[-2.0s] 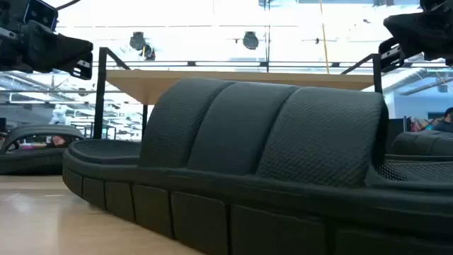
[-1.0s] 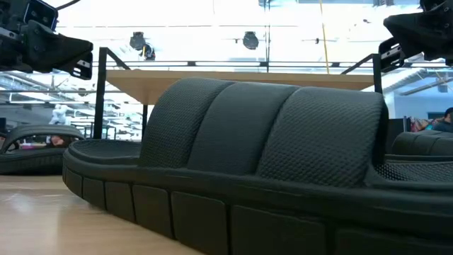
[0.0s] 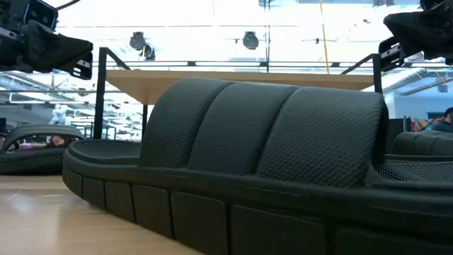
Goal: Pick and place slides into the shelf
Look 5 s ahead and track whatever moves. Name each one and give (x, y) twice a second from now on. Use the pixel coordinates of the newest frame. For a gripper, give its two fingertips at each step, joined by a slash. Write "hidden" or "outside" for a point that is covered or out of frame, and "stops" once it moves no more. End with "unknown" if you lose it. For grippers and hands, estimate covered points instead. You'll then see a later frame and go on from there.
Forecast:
robot's left gripper: (89, 48)/(87, 47) (89, 48)/(87, 47) (92, 47)/(90, 46) (99, 28)/(97, 26) (110, 30)/(109, 29) (112, 29)/(112, 29) (113, 30)/(112, 30) (113, 31)/(112, 30) (114, 35)/(113, 34) (114, 40)/(114, 39) (115, 46)/(114, 46)
robot's right gripper: (386, 37)/(386, 37) (386, 35)/(386, 35) (386, 32)/(386, 32) (381, 27)/(381, 27) (371, 12)/(371, 12) (370, 19)/(370, 19) (381, 38)/(381, 39) (364, 62)/(364, 63) (396, 103)/(395, 104) (410, 101)/(400, 112) (424, 110)/(411, 128)

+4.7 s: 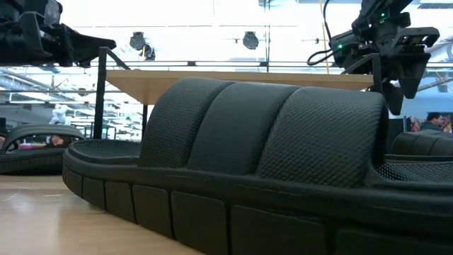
black slide sandal: (425, 154) (425, 154) (423, 152) (421, 149) (419, 146) (402, 123) (382, 94) (363, 66) (345, 29) (331, 6) (327, 7)
robot's right gripper: (409, 99)/(397, 114) (435, 121)/(421, 138) (436, 129)/(421, 144) (450, 136)/(435, 149) (440, 137)/(440, 138) (416, 107)/(416, 107) (391, 84)/(391, 84) (371, 65)/(371, 65) (350, 25)/(350, 26) outside outside

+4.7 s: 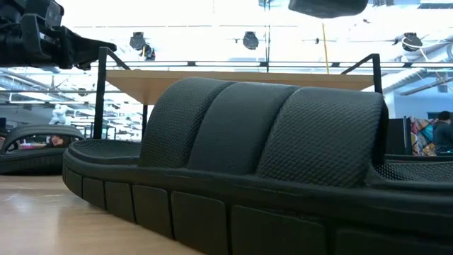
black slide sandal: (328, 2) (327, 10) (325, 18) (322, 27) (316, 36) (310, 38) (308, 47) (306, 55) stops
robot's left gripper: (115, 49)/(115, 48) (115, 50)/(115, 50) (115, 50)/(115, 50) (115, 54)/(115, 54) (115, 54)/(115, 54) (115, 54)/(115, 54) (115, 55)/(115, 55) stops
robot's right gripper: outside outside outside (329, 1)/(329, 1) (316, 17)/(316, 17) (308, 22)/(308, 22) (304, 34)/(304, 34) (303, 44)/(303, 45) (303, 48)/(303, 49) (309, 57)/(309, 59) (307, 58)/(308, 70)

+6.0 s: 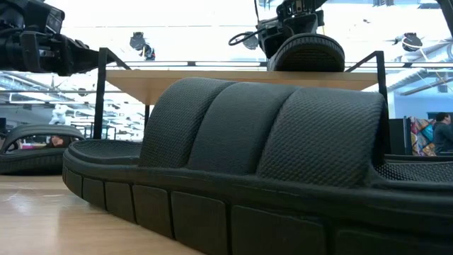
robot's left gripper: (115, 59)/(114, 59) (115, 60)/(114, 60) (115, 60)/(114, 60) (115, 60)/(115, 60) (117, 63)/(117, 63) (118, 61)/(117, 61) (118, 61)/(117, 61) (116, 51)/(116, 51) (101, 35)/(101, 34) (99, 71)/(99, 71) (67, 101)/(67, 101)
robot's right gripper: (300, 53)/(302, 78) (295, 46)/(297, 72) (296, 46)/(299, 71) (301, 40)/(302, 63) outside outside outside (342, 14)/(342, 14) outside outside outside

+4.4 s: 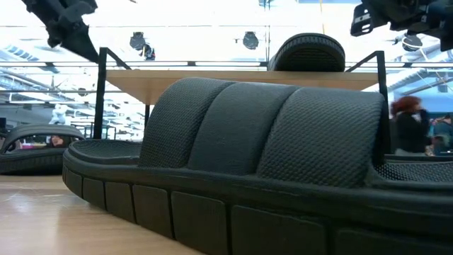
black slide sandal: (40, 152) (40, 152) (40, 152) (40, 152) (40, 152) (40, 152) (40, 148) (40, 140) (35, 119) (31, 97) (28, 84)
robot's left gripper: (99, 65)/(99, 65) (73, 98)/(74, 98) (46, 113)/(47, 112) (65, 119)/(74, 103) (60, 126)/(72, 106) (42, 142)/(51, 125) (53, 151)/(55, 129) (55, 131)/(55, 130) (65, 108)/(65, 108) (46, 84)/(46, 84) (41, 35)/(41, 35)

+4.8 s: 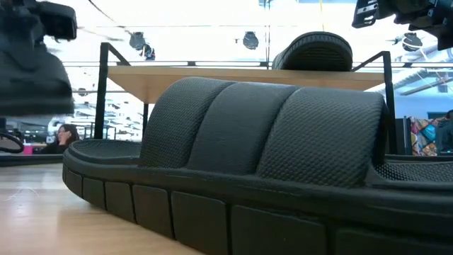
black slide sandal: (28, 84) hidden hidden hidden hidden hidden (195, 23) (199, 33) (208, 40) (213, 41) (208, 45)
robot's left gripper: (33, 70)/(33, 70) outside outside outside outside outside outside (191, 7)/(191, 7) (201, 21)/(201, 21) (203, 35)/(203, 35) (200, 47)/(200, 47)

